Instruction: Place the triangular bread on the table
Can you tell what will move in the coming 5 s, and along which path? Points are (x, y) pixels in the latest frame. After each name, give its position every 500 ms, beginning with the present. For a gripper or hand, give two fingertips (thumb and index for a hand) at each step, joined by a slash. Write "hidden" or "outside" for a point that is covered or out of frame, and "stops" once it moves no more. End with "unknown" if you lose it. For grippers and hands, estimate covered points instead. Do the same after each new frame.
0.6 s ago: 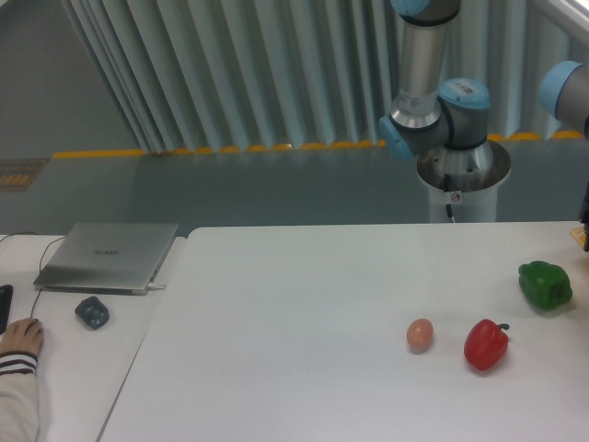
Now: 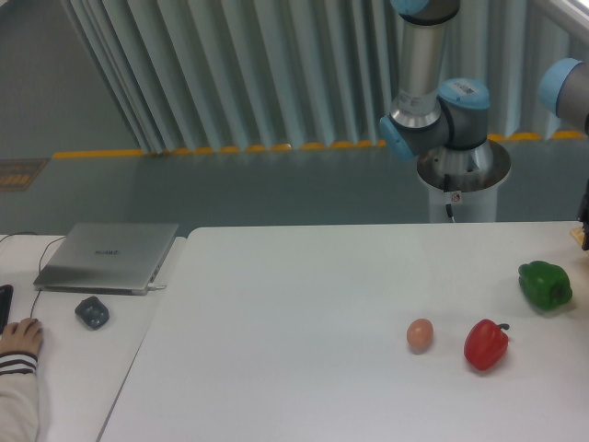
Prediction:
human hand: (3, 338)/(14, 323) (3, 338)/(14, 323) (3, 338)/(14, 323) (3, 338)/(14, 323) (3, 338)/(14, 324) (2, 337)/(13, 322) (3, 334)/(18, 323) (5, 330)/(22, 323) (4, 331)/(22, 325) (4, 334)/(21, 329) (3, 338)/(21, 333)

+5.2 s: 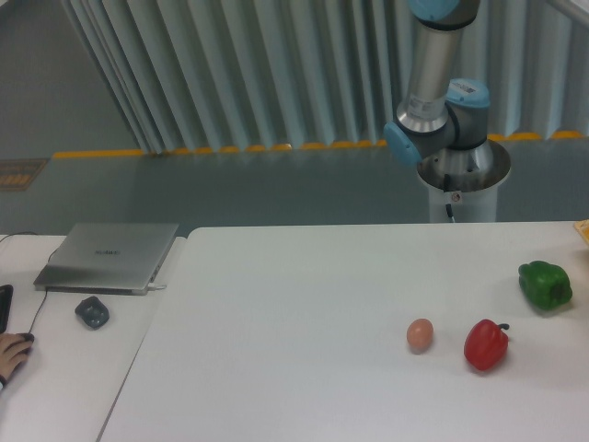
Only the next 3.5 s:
triangular bread: hidden (572, 360) (548, 379) (528, 386) stops
gripper: outside (587, 330)/(587, 330) (566, 355)/(555, 349) (576, 360)/(528, 332) outside/(546, 310) outside/(583, 271) outside outside

